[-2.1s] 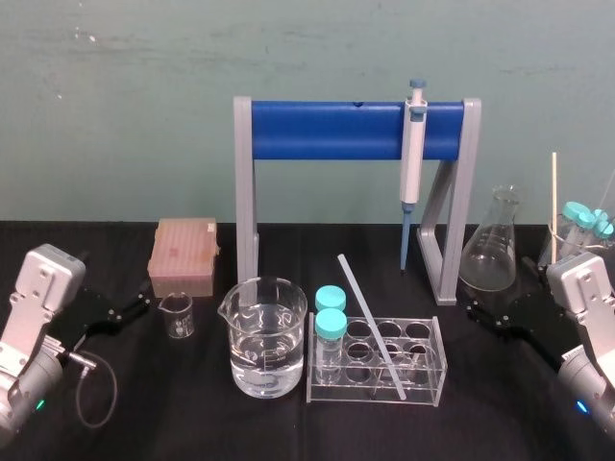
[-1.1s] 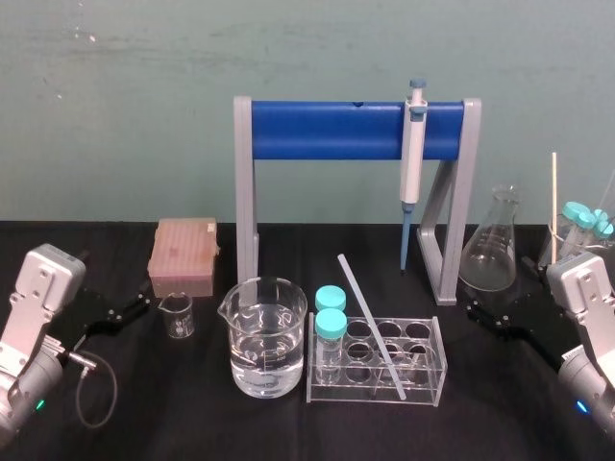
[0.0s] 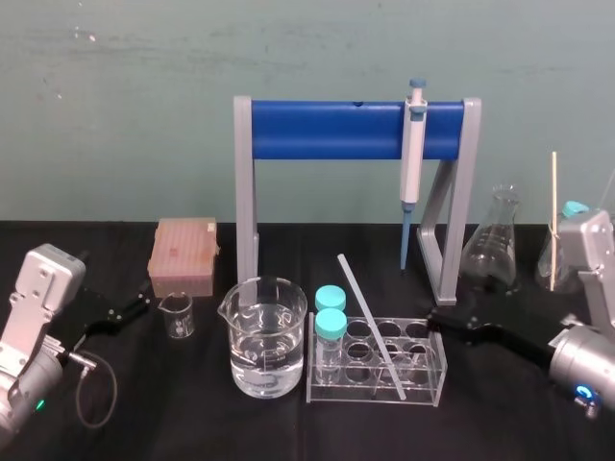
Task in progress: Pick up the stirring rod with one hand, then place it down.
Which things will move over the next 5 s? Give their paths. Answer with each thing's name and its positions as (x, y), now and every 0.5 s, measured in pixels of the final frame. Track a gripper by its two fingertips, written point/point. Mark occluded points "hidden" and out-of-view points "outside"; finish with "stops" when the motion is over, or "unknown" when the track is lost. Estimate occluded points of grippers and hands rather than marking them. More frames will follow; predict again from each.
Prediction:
white stirring rod: (372, 327) (372, 327) (372, 327) (372, 327) (372, 327) (372, 327) (373, 323) (377, 307) (396, 282) (417, 239) (437, 197)
robot's right gripper: (417, 302)/(458, 275) (362, 321)/(397, 284) (333, 303)/(367, 269) (315, 301)/(348, 266) (317, 299)/(347, 267) (326, 290)/(341, 274) (335, 284)/(339, 281) (348, 259)/(351, 256) (376, 230)/(380, 226) (416, 142)/(420, 139) (423, 141)/(426, 138)

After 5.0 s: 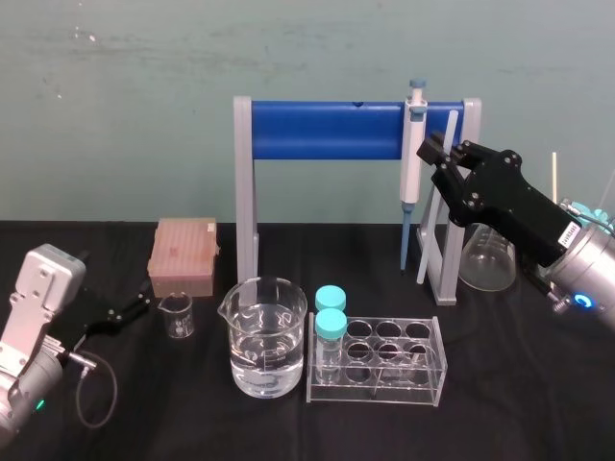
white stirring rod: (437, 197) (437, 201) (437, 207) (435, 209) (433, 211) (433, 214) (433, 215) (431, 217) (423, 234) (404, 263) (386, 290)
robot's right gripper: (423, 141)/(426, 138) (423, 145)/(426, 142) (422, 151)/(426, 148) (421, 154)/(424, 151) (418, 156)/(422, 153) (418, 157)/(421, 154) (418, 159)/(422, 156) (416, 161)/(420, 158) (404, 183)/(408, 180) (380, 230)/(384, 226) (363, 242)/(366, 238)

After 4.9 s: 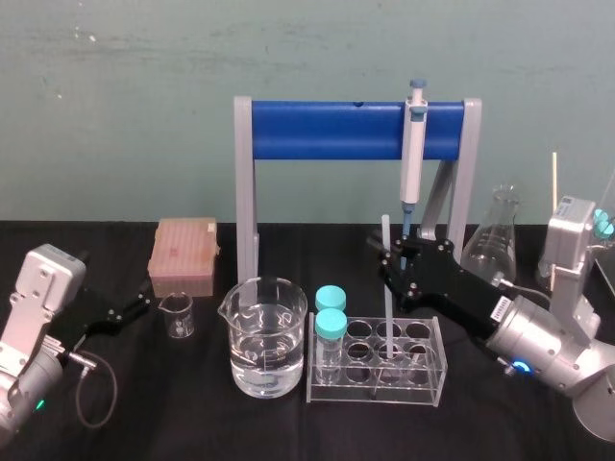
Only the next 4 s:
white stirring rod: (388, 286) (380, 304) (379, 319) (380, 319) (374, 323) stops
robot's right gripper: (366, 240)/(369, 236) (356, 257)/(359, 254) (353, 272)/(356, 269) (354, 273)/(357, 269) (344, 278)/(360, 261) (340, 282)/(372, 250) (423, 288)/(463, 259) (499, 283)/(554, 272) (498, 285)/(552, 274)

